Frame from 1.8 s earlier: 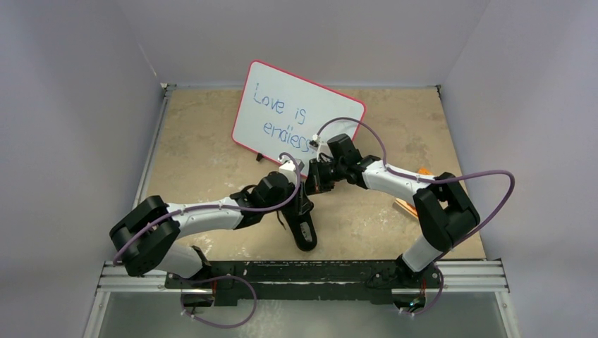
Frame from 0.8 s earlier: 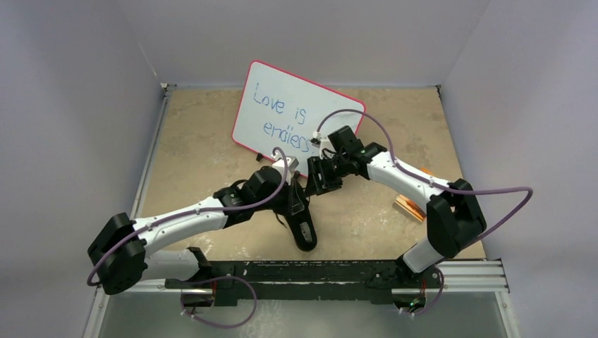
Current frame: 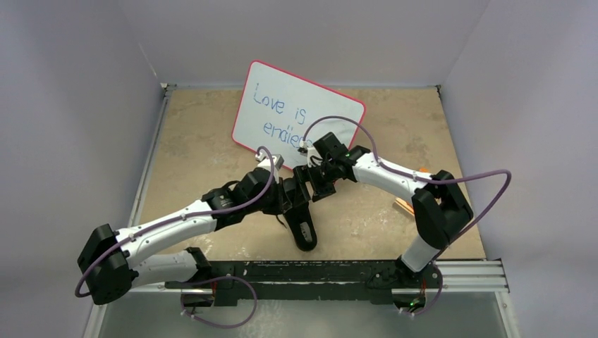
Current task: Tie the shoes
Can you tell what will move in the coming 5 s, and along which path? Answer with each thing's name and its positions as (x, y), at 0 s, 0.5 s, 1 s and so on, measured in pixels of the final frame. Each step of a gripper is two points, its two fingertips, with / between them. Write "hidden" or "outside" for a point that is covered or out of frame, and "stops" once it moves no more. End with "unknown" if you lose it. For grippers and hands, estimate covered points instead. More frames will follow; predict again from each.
robot's right gripper: (296, 204)/(312, 200) (300, 203)/(308, 201) (303, 199)/(303, 199) (294, 195)/(294, 195) stops

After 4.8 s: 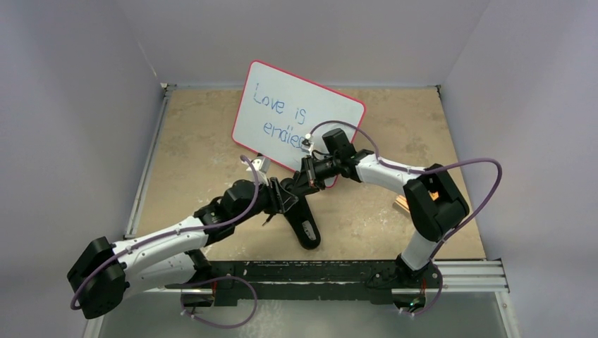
robot's left gripper: (290, 196)/(297, 197) (293, 196)/(298, 197) (296, 198)/(301, 199) (300, 199)/(300, 199) (305, 200)/(305, 200) (307, 199)/(308, 199) (307, 201)/(307, 201) (297, 201)/(303, 200) (266, 205)/(276, 194) (271, 211)/(276, 199) (262, 210)/(262, 210)
robot's right gripper: (290, 196)/(290, 196) (291, 195)/(291, 195) (292, 195)/(292, 195) (291, 193)/(291, 193) (295, 191)/(306, 192) (308, 214)/(316, 207) (298, 212)/(304, 207) (307, 211)/(307, 211) (310, 216)/(310, 216) (308, 216)/(308, 216) (317, 217)/(317, 217)

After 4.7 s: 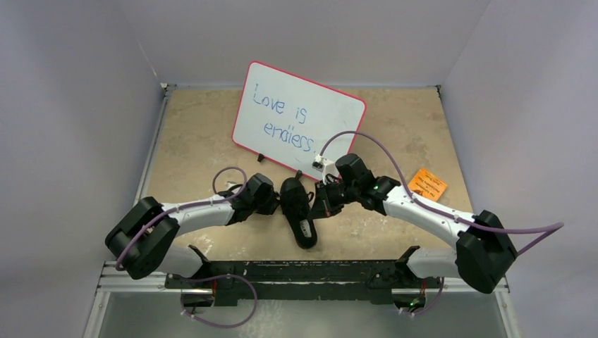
robot's left gripper: (278, 204)/(279, 198) (253, 209)/(253, 209) (231, 209)/(232, 208) (221, 224)/(221, 223) (221, 223)/(222, 223) (229, 207)/(244, 196) (272, 213)/(286, 218) (279, 215)/(292, 223) (289, 223)/(294, 226) (288, 225)/(289, 225) (274, 222)/(274, 222)
robot's right gripper: (309, 217)/(309, 217) (326, 220)/(326, 220) (369, 210)/(369, 210) (385, 202)/(385, 202) (386, 205)/(386, 205) (370, 194)/(370, 194) (364, 195)/(364, 195) (362, 194)/(362, 194) (361, 195)/(361, 195) (363, 195)/(363, 195) (375, 205)/(375, 205)

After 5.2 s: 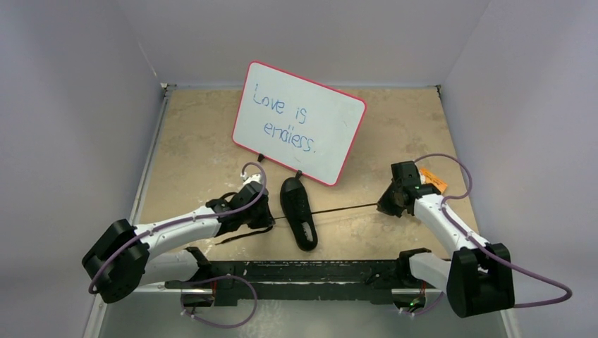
robot's left gripper: (273, 221)/(273, 221) (274, 220)/(275, 220) (282, 212)/(283, 212) (297, 205)/(297, 206) (295, 207)/(295, 207) (297, 214)/(297, 214) (297, 211)/(297, 211) (295, 218)/(295, 219) (295, 220)/(296, 220) (298, 218)/(299, 218) (296, 213)/(297, 214)
robot's right gripper: (380, 208)/(380, 208) (393, 208)/(393, 208) (381, 194)/(381, 194) (331, 225)/(331, 225) (318, 226)/(318, 226) (301, 171)/(301, 171) (273, 188)/(273, 188) (259, 221)/(260, 221) (267, 202)/(280, 202) (298, 208)/(306, 199) (293, 204)/(301, 204)

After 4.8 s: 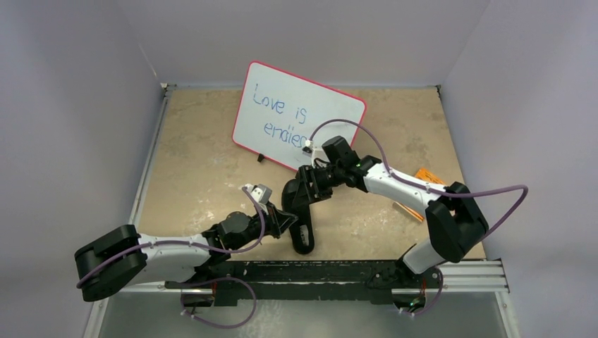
robot's left gripper: (297, 215)/(298, 216) (296, 211)/(297, 211) (297, 210)/(297, 211) (297, 210)/(298, 211) (297, 210)/(297, 210) (282, 196)/(293, 196) (257, 215)/(268, 213) (254, 229)/(264, 228) (259, 227)/(260, 227) (296, 223)/(297, 223) (322, 221)/(322, 221)
robot's right gripper: (293, 205)/(303, 203) (295, 207)/(302, 208) (293, 207)/(298, 208) (293, 208)/(294, 209) (294, 208)/(294, 208) (295, 207)/(295, 207) (294, 205)/(294, 205) (292, 202)/(292, 202) (292, 201)/(292, 201) (290, 200)/(290, 200) (289, 197)/(289, 197)

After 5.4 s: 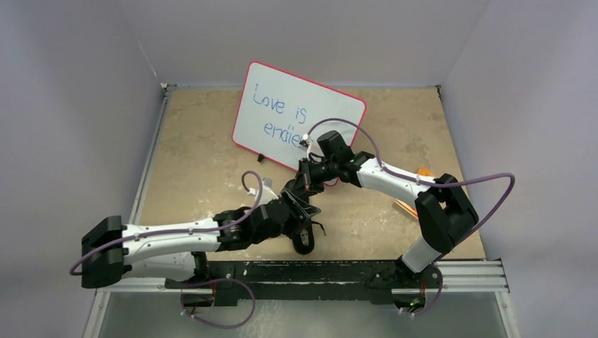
robot's left gripper: (310, 220)/(318, 210) (283, 207)/(293, 206) (280, 209)/(297, 212) (287, 199)/(302, 199) (294, 203)/(299, 203) (297, 201)/(299, 201) (296, 201)/(297, 201) (295, 201)/(296, 201) (296, 200)/(296, 200) (295, 200)/(296, 200) (291, 210)/(292, 210)
robot's right gripper: (289, 198)/(289, 198) (289, 198)/(289, 198) (303, 195)/(311, 196) (312, 213)/(321, 211) (306, 222)/(313, 218) (309, 224)/(309, 224) (321, 236)/(321, 236) (306, 221)/(313, 214) (307, 226)/(310, 223) stops

